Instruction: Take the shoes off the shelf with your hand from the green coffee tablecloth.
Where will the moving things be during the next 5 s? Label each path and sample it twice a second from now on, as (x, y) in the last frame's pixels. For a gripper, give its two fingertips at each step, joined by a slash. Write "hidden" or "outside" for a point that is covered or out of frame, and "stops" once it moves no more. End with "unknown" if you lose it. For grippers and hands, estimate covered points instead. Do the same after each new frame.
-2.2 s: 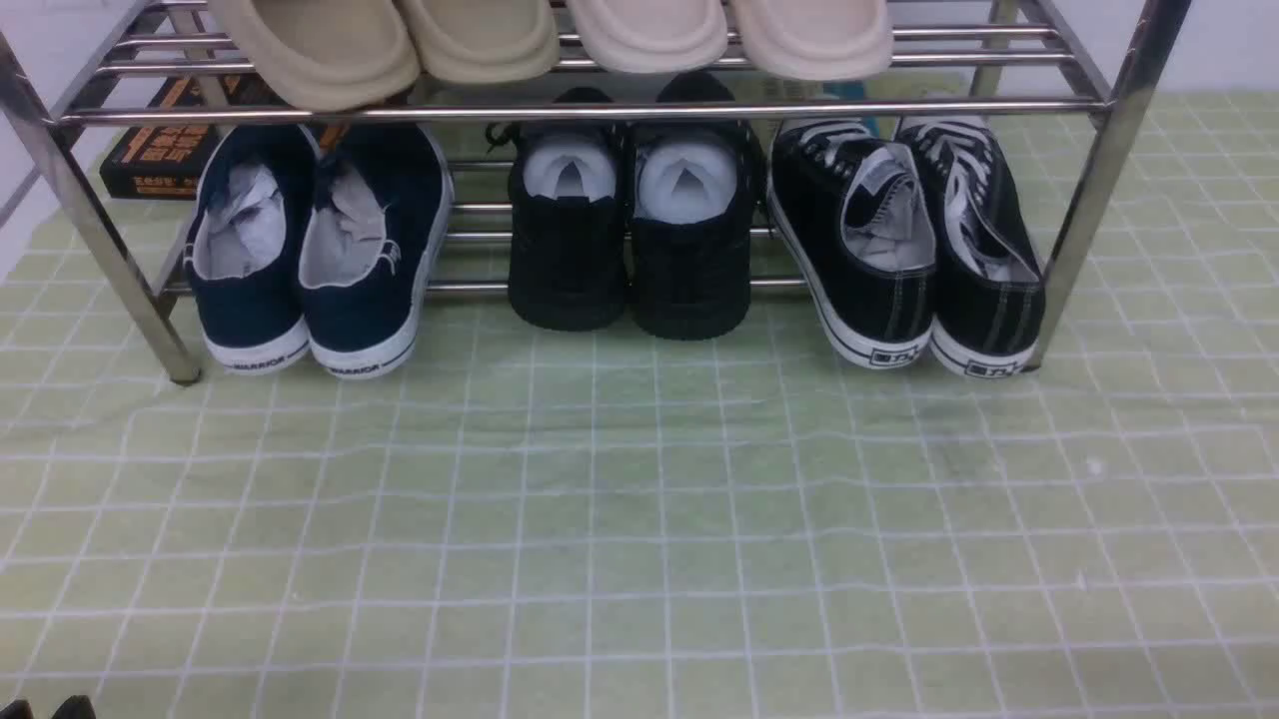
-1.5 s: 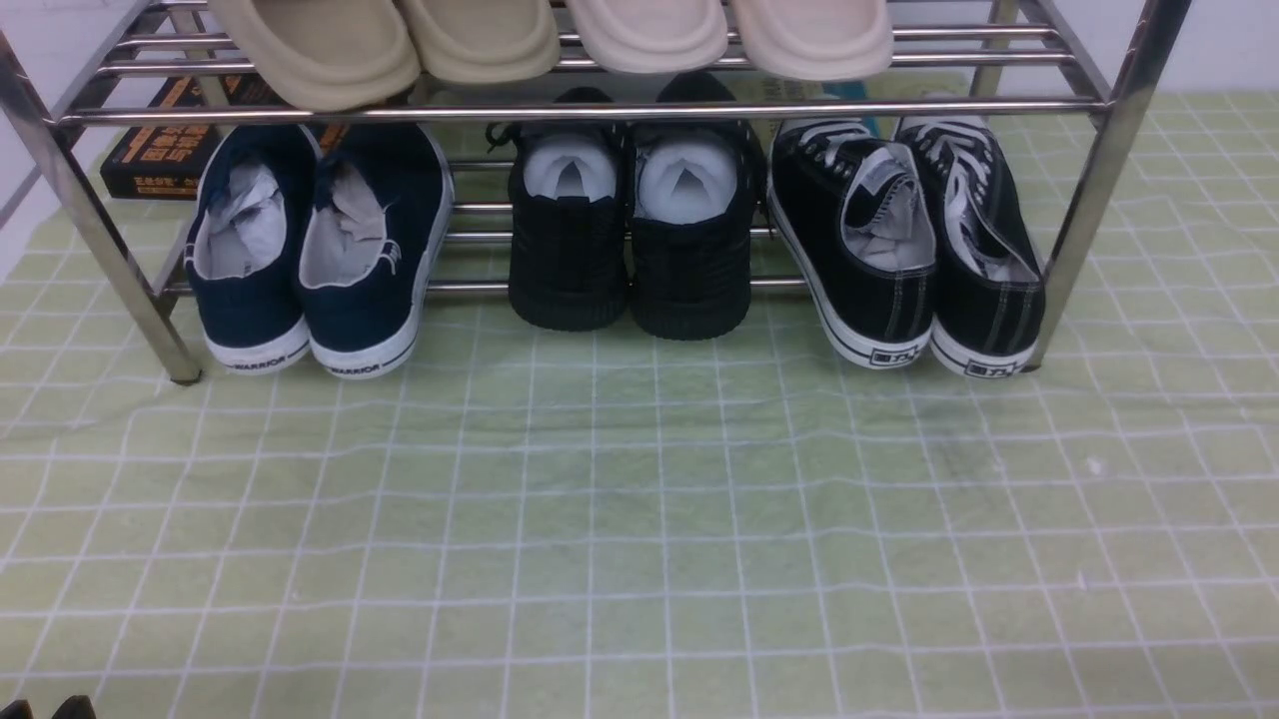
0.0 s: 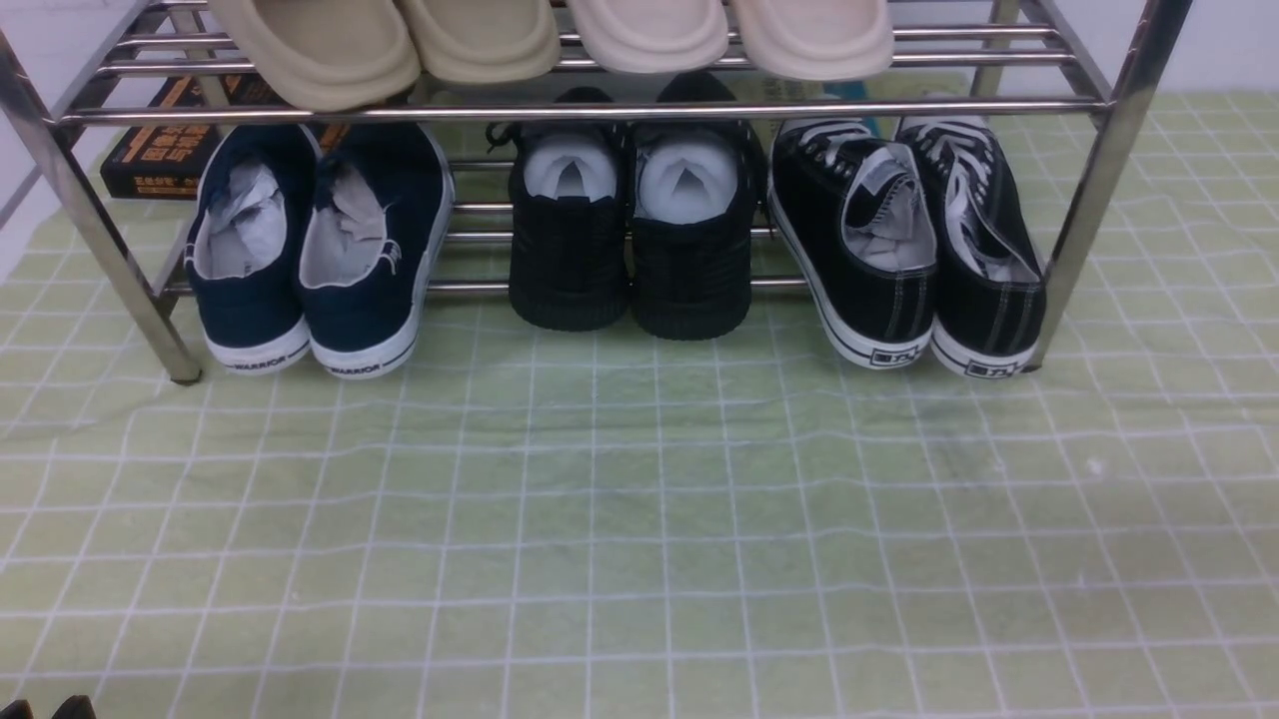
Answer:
black canvas sneaker with white laces: (851, 230) (851, 230) (851, 230) (851, 230) (857, 228) (864, 226) (875, 235) (904, 289) (934, 344) (892, 442) (831, 519)
robot's right gripper: outside (1069, 637)/(1070, 637) (955, 295)/(957, 295) (849, 264)/(885, 250) (824, 291)/(859, 274) (839, 279)/(842, 278) (858, 270)/(861, 269) (874, 291)/(878, 290) (938, 330)/(943, 328) (868, 642)/(875, 638) (789, 590)/(797, 587)

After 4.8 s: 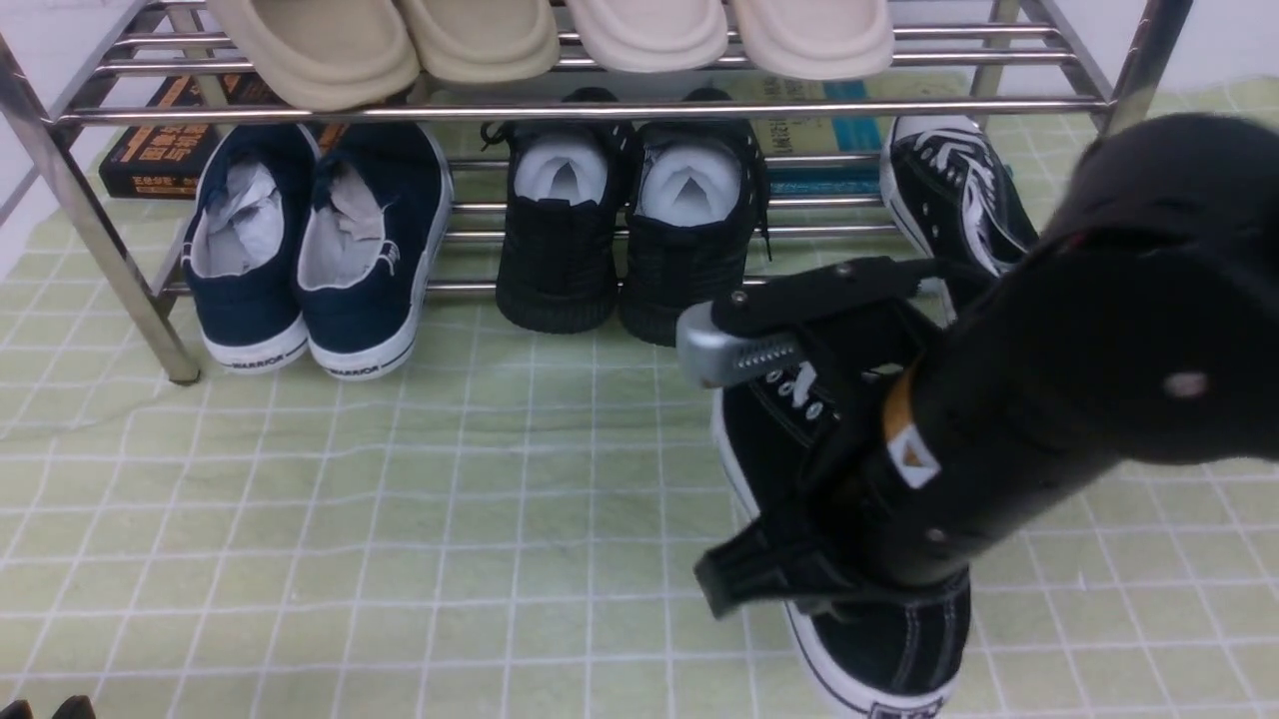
black canvas sneaker with white laces: (839, 519) (817, 519) (797, 531) (794, 539) stops
black canvas sneaker with white laces: (977, 246) (977, 246) (977, 246) (977, 246) (977, 246) (977, 246) (977, 246) (977, 246) (983, 240) (1101, 316) (1107, 523)
robot's right gripper: (799, 584)/(806, 581) (758, 574)/(767, 571) (736, 592)/(748, 587) (737, 596)/(786, 570) (1025, 494)/(1025, 494) (1017, 324)/(1020, 323) (946, 267)/(1004, 240) (940, 278)/(992, 255) (976, 268)/(981, 266) (1068, 320)/(1074, 318) (1066, 522)/(1072, 522)

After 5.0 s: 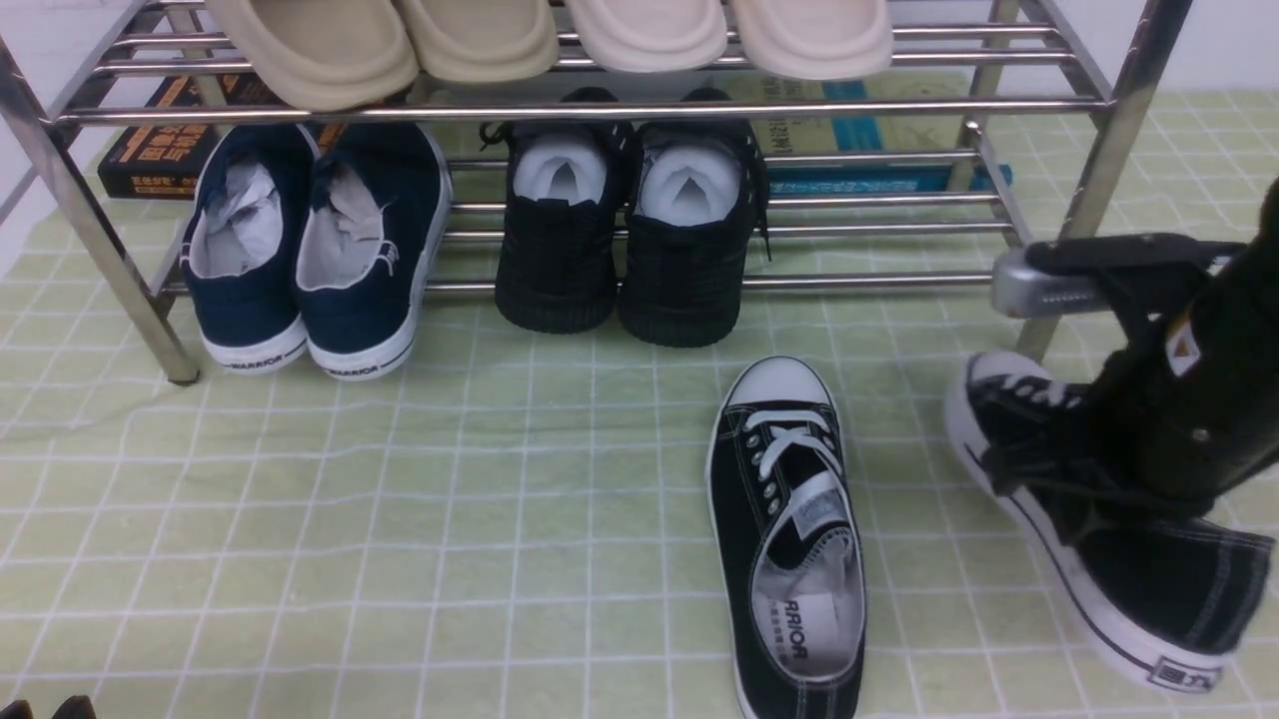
black canvas sneaker with white laces: (1107, 523) (1005, 477) (965, 503) (949, 513) stops
robot's right gripper: (1066, 522)/(1072, 522) (968, 479)/(975, 479) (913, 515)/(926, 516) (884, 458)/(931, 446) (1246, 342)/(1258, 335) outside (1213, 623)/(1221, 618) (1211, 665)/(1223, 658) outside outside outside

